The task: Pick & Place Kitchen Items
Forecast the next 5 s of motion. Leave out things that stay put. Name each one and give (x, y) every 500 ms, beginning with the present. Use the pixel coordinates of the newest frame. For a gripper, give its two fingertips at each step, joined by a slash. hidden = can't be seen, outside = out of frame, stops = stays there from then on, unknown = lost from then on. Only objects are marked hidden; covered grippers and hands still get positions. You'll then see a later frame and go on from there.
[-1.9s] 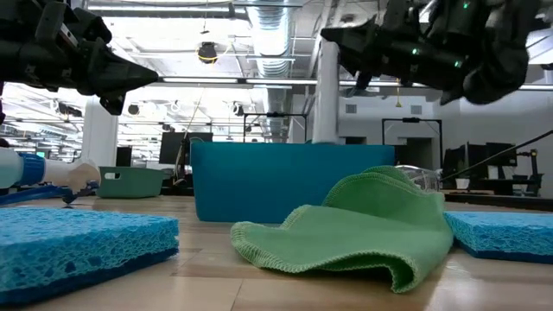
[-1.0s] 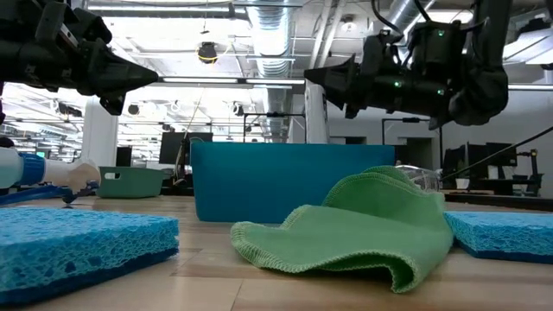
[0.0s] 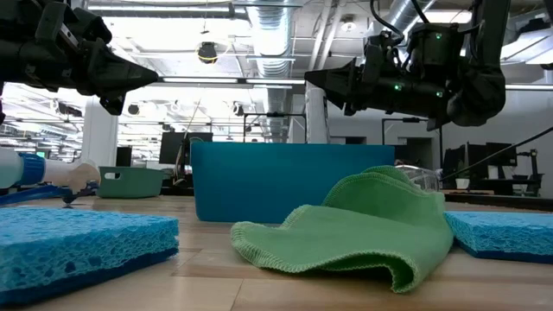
white plastic bottle: (318, 143) (318, 144) (313, 153) (315, 153) (320, 153) (326, 154) stops
robot's right gripper: (310, 77)/(310, 82) (309, 81)/(309, 85) (302, 92)/(302, 96) (305, 95)/(305, 98) (306, 93)/(306, 104) (307, 84)/(307, 97) (320, 40)/(319, 57) (350, 7)/(346, 31) (381, 9)/(377, 36) outside/(390, 13) outside

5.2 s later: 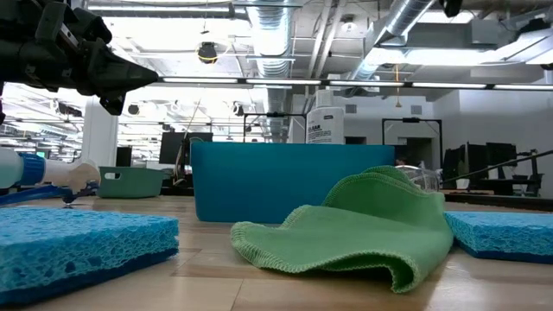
robot's right gripper: outside outside outside (392, 28)/(380, 29) (384, 106)/(369, 102) (396, 157)/(377, 154) (397, 166)/(375, 162) (402, 174)/(376, 168) (399, 173)/(374, 167) (409, 184)/(383, 178) (397, 181)/(373, 174)

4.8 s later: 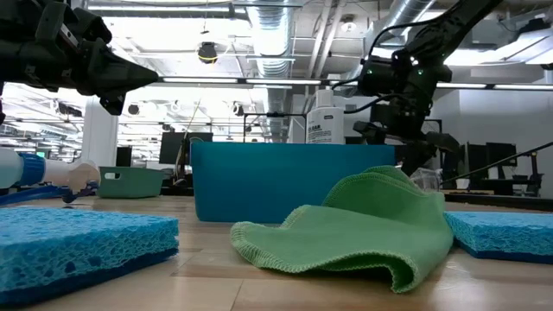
clear spray bottle: (409, 184) (410, 184) (410, 185) (411, 185) (412, 185) (415, 185) (420, 184) (425, 180) (419, 160) (397, 143) (398, 139)
robot's right gripper: (397, 182)/(373, 174) (396, 180)/(373, 173) (399, 188)/(375, 181) (393, 191)/(371, 184) (394, 192)/(371, 185) (393, 191)/(372, 185) (390, 190)/(377, 186) (387, 183)/(377, 180) (368, 136)/(364, 135) (354, 106)/(354, 108) (360, 86)/(362, 89)

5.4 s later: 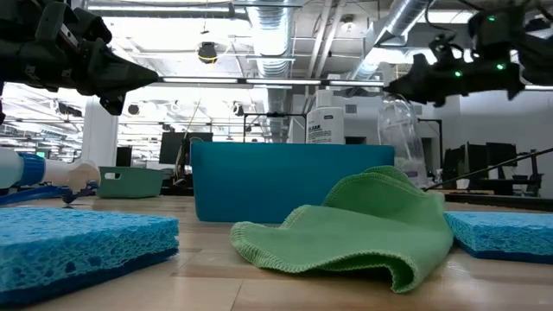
clear spray bottle: (401, 138) (408, 139) (414, 140) (414, 140) (414, 140) (417, 141) (421, 141) stops
robot's right gripper: (383, 86)/(387, 90) (395, 97)/(399, 100) (393, 96)/(401, 102) (390, 90)/(399, 96) (388, 102)/(396, 108) (394, 107)/(403, 112) (410, 94)/(420, 101) (424, 88)/(432, 96) (439, 49)/(440, 62) (441, 27)/(428, 28) (436, 51)/(410, 47)

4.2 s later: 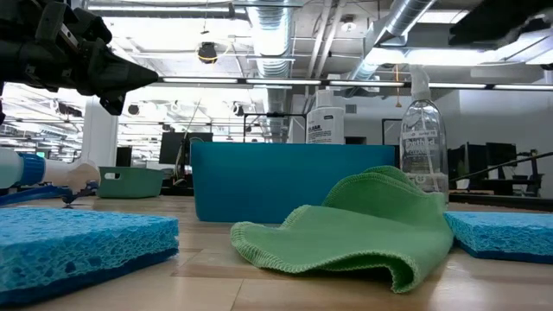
clear spray bottle: (423, 142) (423, 142) (423, 142) (424, 141) (425, 141) (432, 140) (438, 138) (439, 133) (437, 130) stops
robot's right gripper: (448, 33)/(445, 43) (440, 45)/(419, 40) (426, 58)/(400, 57) (431, 71)/(406, 73) (435, 76)/(412, 80) (433, 79)/(425, 80) (435, 77)/(430, 79) (438, 68)/(434, 69) stops

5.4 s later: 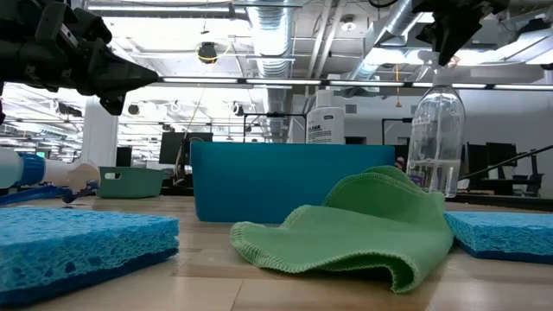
clear spray bottle: (436, 129) (436, 124) (424, 108) (420, 101) (419, 99) (414, 88) (401, 57) (369, 25) (348, 12) (335, 13) (321, 13)
robot's right gripper: (437, 66)/(433, 67) (438, 62)/(434, 64) (430, 41)/(426, 44) (429, 38)/(425, 41) (428, 36)/(425, 39) (427, 31)/(424, 34) outside outside outside outside outside

